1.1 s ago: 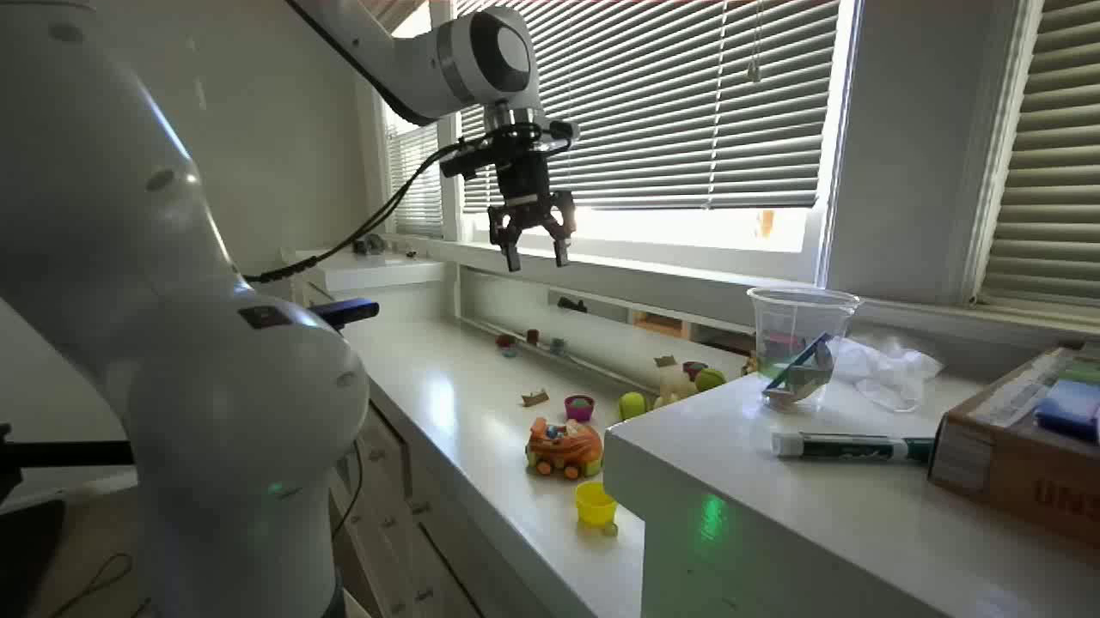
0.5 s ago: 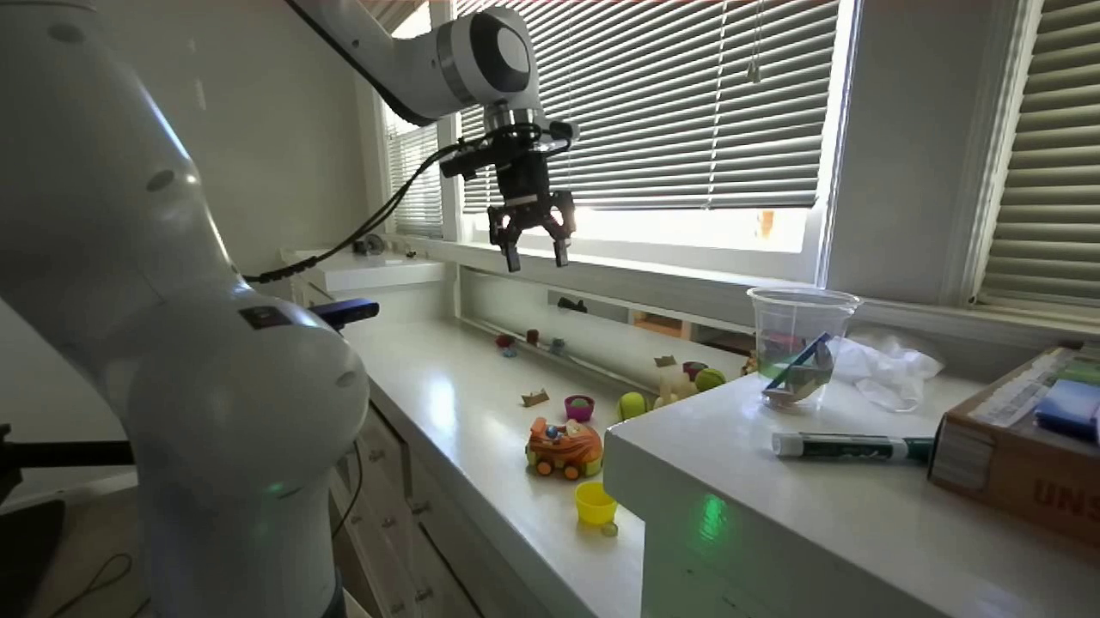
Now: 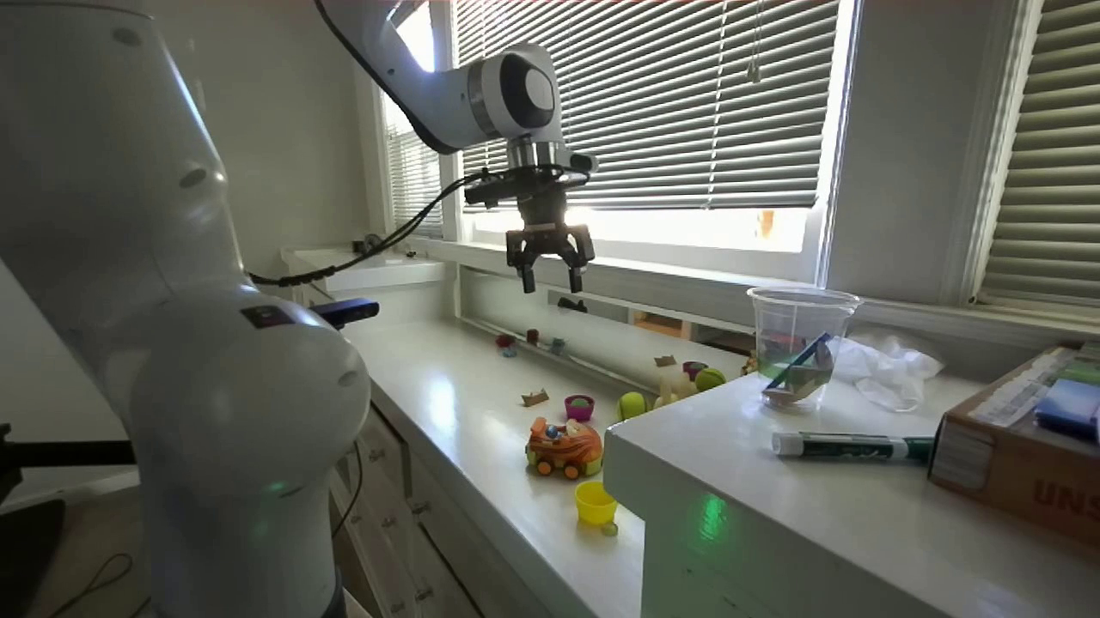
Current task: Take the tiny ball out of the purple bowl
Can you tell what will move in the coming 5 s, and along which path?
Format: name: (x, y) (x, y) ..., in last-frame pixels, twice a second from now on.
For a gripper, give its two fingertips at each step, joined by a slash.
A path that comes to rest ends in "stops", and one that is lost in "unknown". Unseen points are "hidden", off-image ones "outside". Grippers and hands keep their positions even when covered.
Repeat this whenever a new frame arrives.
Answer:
gripper: (577, 291)/(534, 293) (590, 326)/(550, 321) (588, 362)/(549, 354) (598, 378)/(559, 370) (602, 380)/(564, 372) (601, 384)/(562, 376) (598, 393)/(562, 385) (594, 396)/(573, 391) (592, 400)/(571, 395) (586, 401)/(576, 399) (582, 400)/(581, 399)

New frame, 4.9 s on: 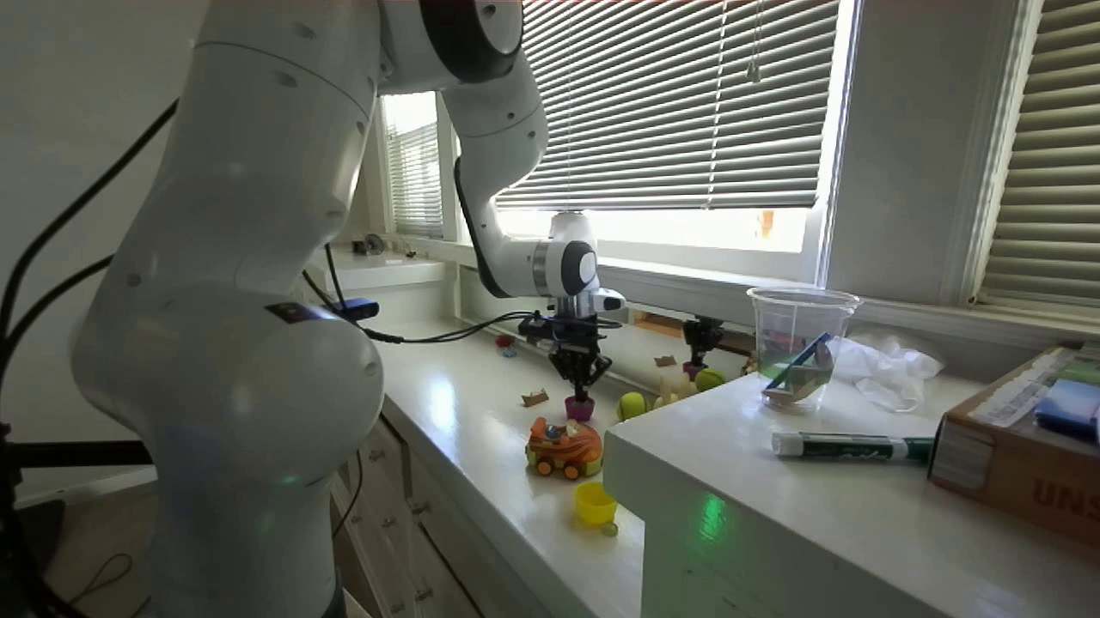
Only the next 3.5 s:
tiny green ball: (579, 407) (573, 400) (569, 367) (569, 358) (574, 376) (578, 386) stops
gripper: (583, 400)/(581, 400) (576, 393)/(575, 393) (569, 360)/(568, 359) (569, 349)/(568, 349) (575, 369)/(574, 369) (579, 381)/(578, 381) (585, 378)/(570, 379) (570, 353)/(536, 352)

